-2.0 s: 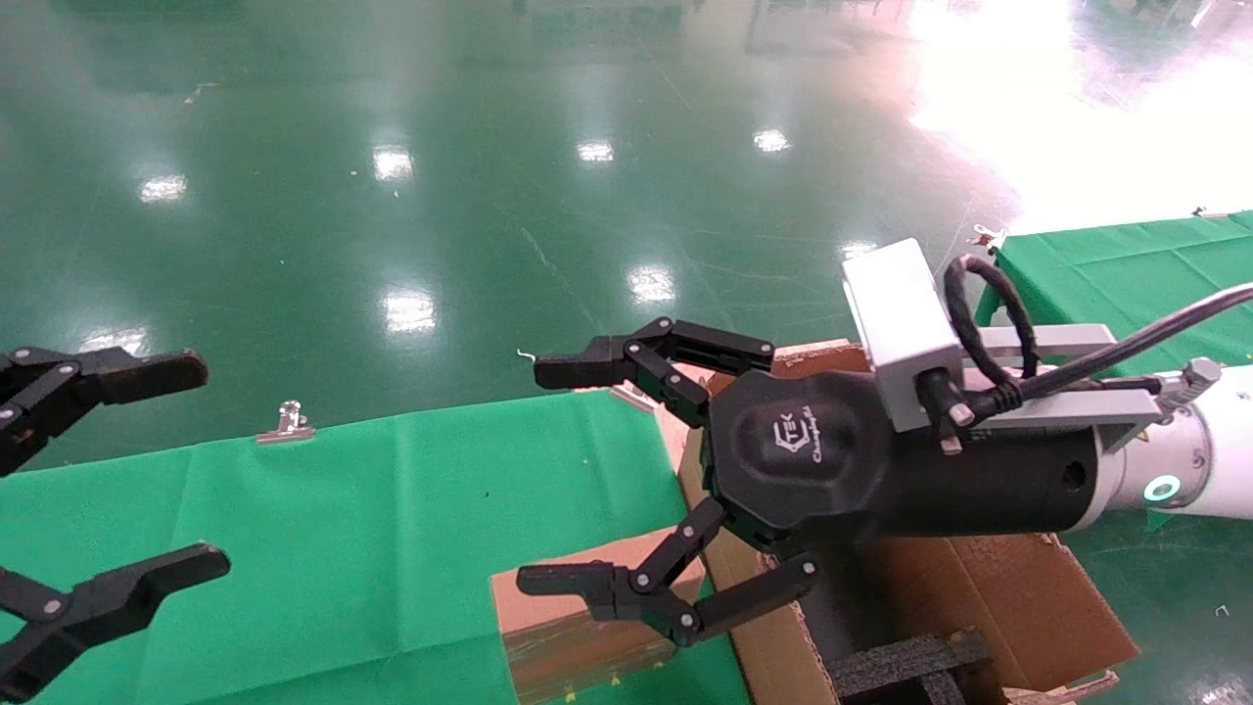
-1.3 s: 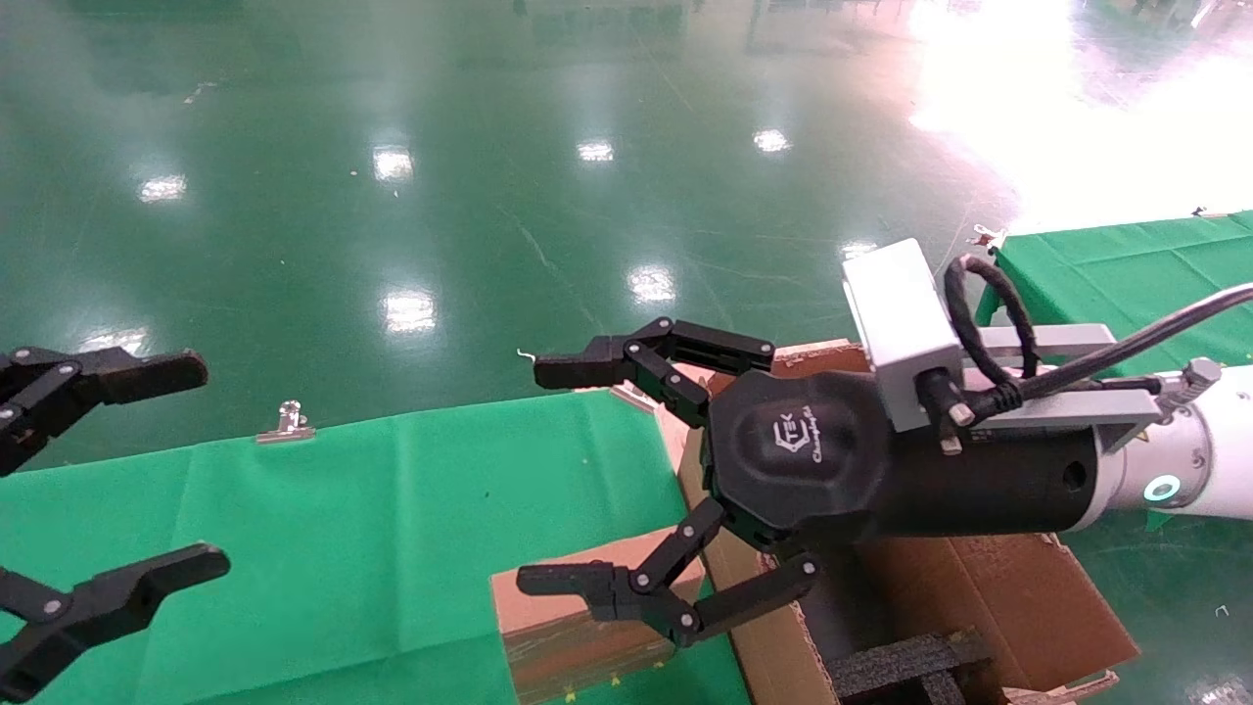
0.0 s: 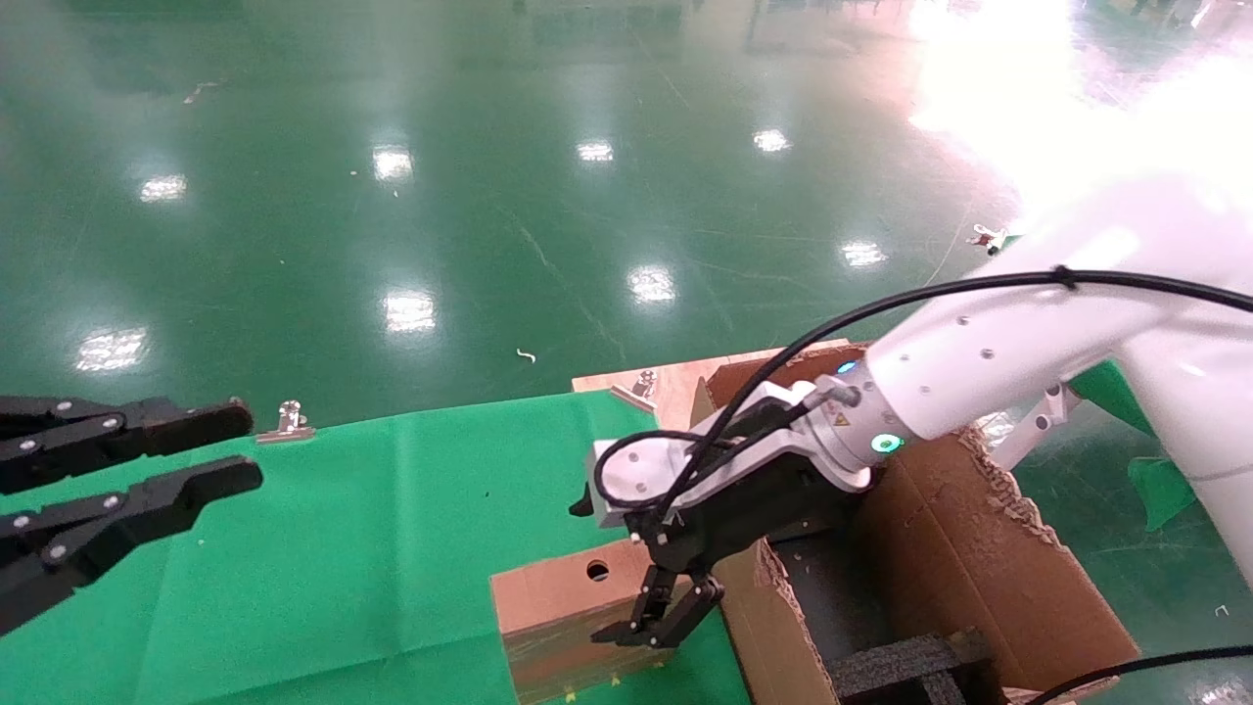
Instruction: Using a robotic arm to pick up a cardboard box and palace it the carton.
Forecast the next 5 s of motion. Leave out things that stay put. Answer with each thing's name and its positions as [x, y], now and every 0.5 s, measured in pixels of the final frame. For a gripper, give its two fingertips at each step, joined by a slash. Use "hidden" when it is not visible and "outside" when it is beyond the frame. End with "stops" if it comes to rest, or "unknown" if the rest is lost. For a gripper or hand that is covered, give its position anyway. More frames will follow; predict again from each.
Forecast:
small cardboard box with hole: [597, 617] [597, 617] [597, 617] [597, 621] [599, 634] [583, 595] [609, 343] [793, 317] [874, 353] [928, 404] [994, 444]
robot's left gripper: [91, 515]/[83, 451] [94, 488]/[92, 473] [94, 494]/[90, 467] [86, 530]/[75, 439] [60, 576]/[45, 414] [44, 595]/[29, 406] stops
robot's right gripper: [599, 629]/[580, 528] [648, 627]/[616, 538] [665, 637]/[628, 552] [656, 631]/[625, 558] [644, 617]/[626, 575] [623, 541]/[614, 512] [659, 342]/[653, 312] [831, 291]/[831, 262] [990, 377]/[994, 351] [1004, 408]/[1011, 384] [1015, 425]/[1032, 411]

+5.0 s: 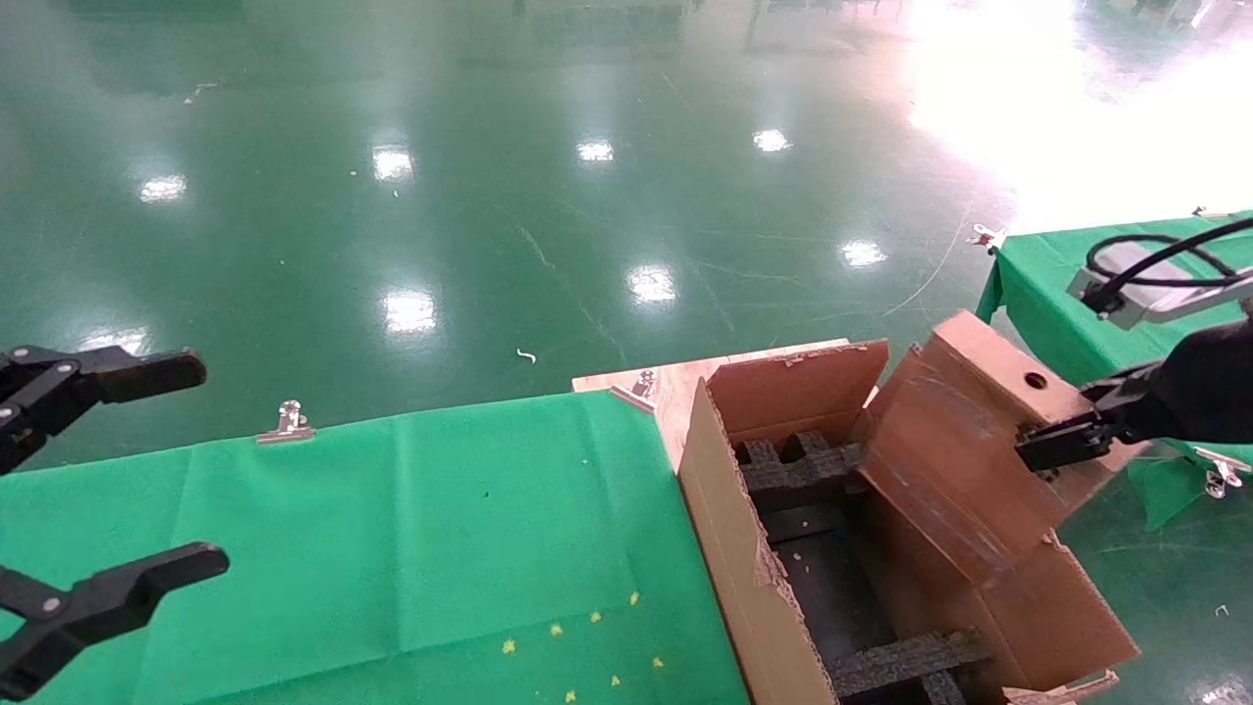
small cardboard box with hole: [999, 446] [992, 456] [987, 470] [982, 483] [969, 483] [956, 491] [943, 507] [934, 526] [929, 542] [923, 560] [920, 560]
robot's right gripper: [1016, 425]/[1033, 412] [1017, 422]/[1035, 413] [1022, 442]/[1043, 440] [999, 451]/[1019, 448] [987, 451]/[1006, 446] [974, 465]/[992, 460] [957, 489]/[974, 484] [943, 515]/[959, 511] [930, 545]/[945, 540] [925, 575]/[940, 570] [922, 571]/[941, 565]

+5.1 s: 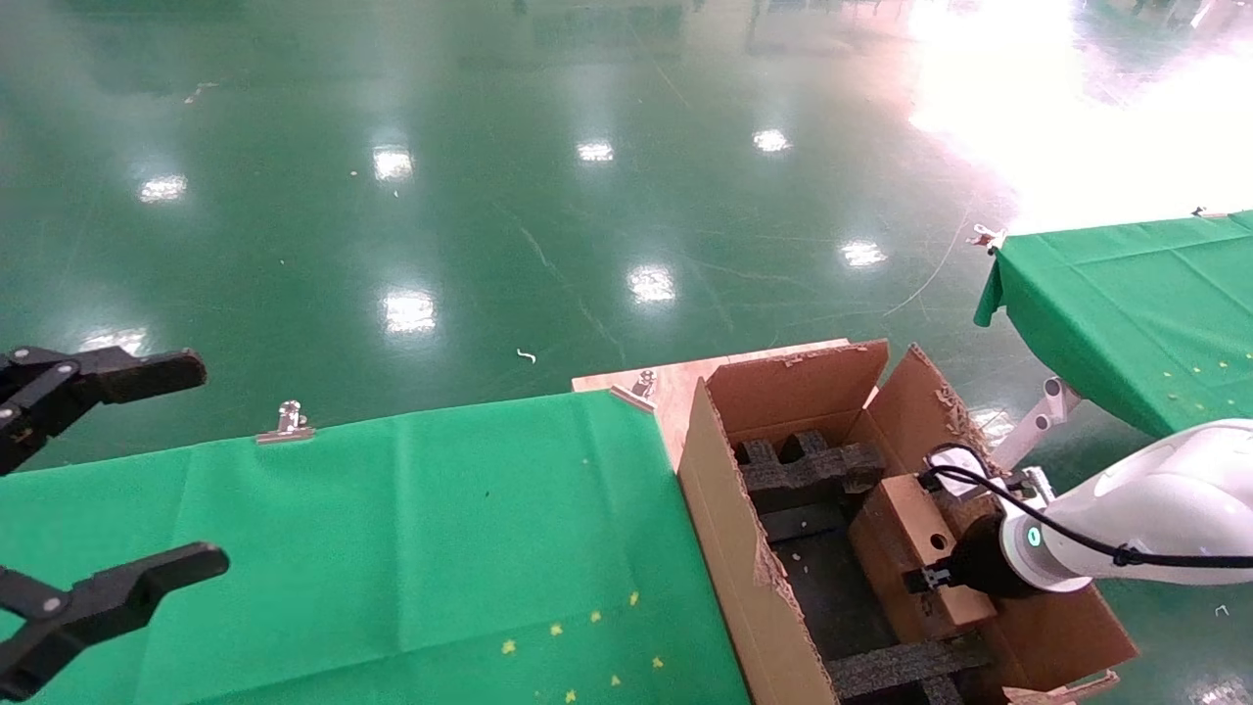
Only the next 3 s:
small cardboard box with hole: [920, 560] [909, 563] [898, 566] stops
robot's right gripper: [921, 569]/[942, 563] [910, 534]/[952, 520] [852, 375]/[915, 356] [806, 294]/[875, 274] [743, 359]/[803, 331] [645, 438]/[695, 392] [560, 503]/[596, 423]

